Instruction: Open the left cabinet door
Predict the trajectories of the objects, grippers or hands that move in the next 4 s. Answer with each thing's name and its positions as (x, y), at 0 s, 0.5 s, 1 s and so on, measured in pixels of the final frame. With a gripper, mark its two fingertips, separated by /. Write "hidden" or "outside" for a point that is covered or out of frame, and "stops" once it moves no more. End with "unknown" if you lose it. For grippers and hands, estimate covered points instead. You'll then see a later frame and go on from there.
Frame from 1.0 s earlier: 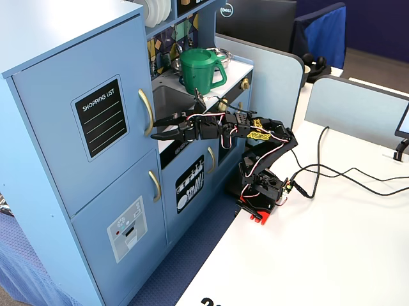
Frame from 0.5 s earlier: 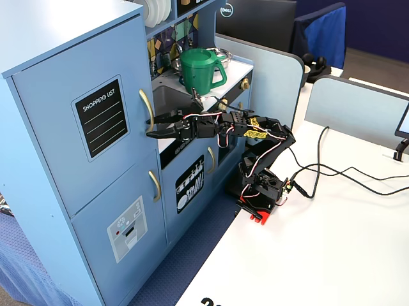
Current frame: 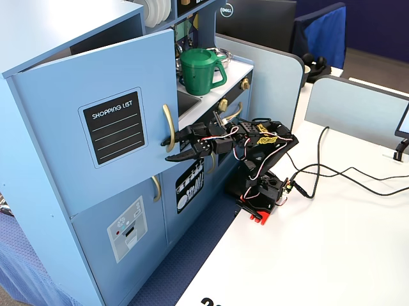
blue cabinet door with shopping list: (106, 119) (104, 117) (107, 119) (110, 122) (115, 129) (118, 132) stops
black robot gripper: (165, 159)/(160, 145) (178, 139)/(176, 126) (172, 139)/(171, 126) (167, 140)/(165, 126) (176, 163)/(172, 148) (179, 160)/(176, 146) (185, 147)/(185, 137) (204, 164)/(204, 158) (216, 175)/(216, 170)

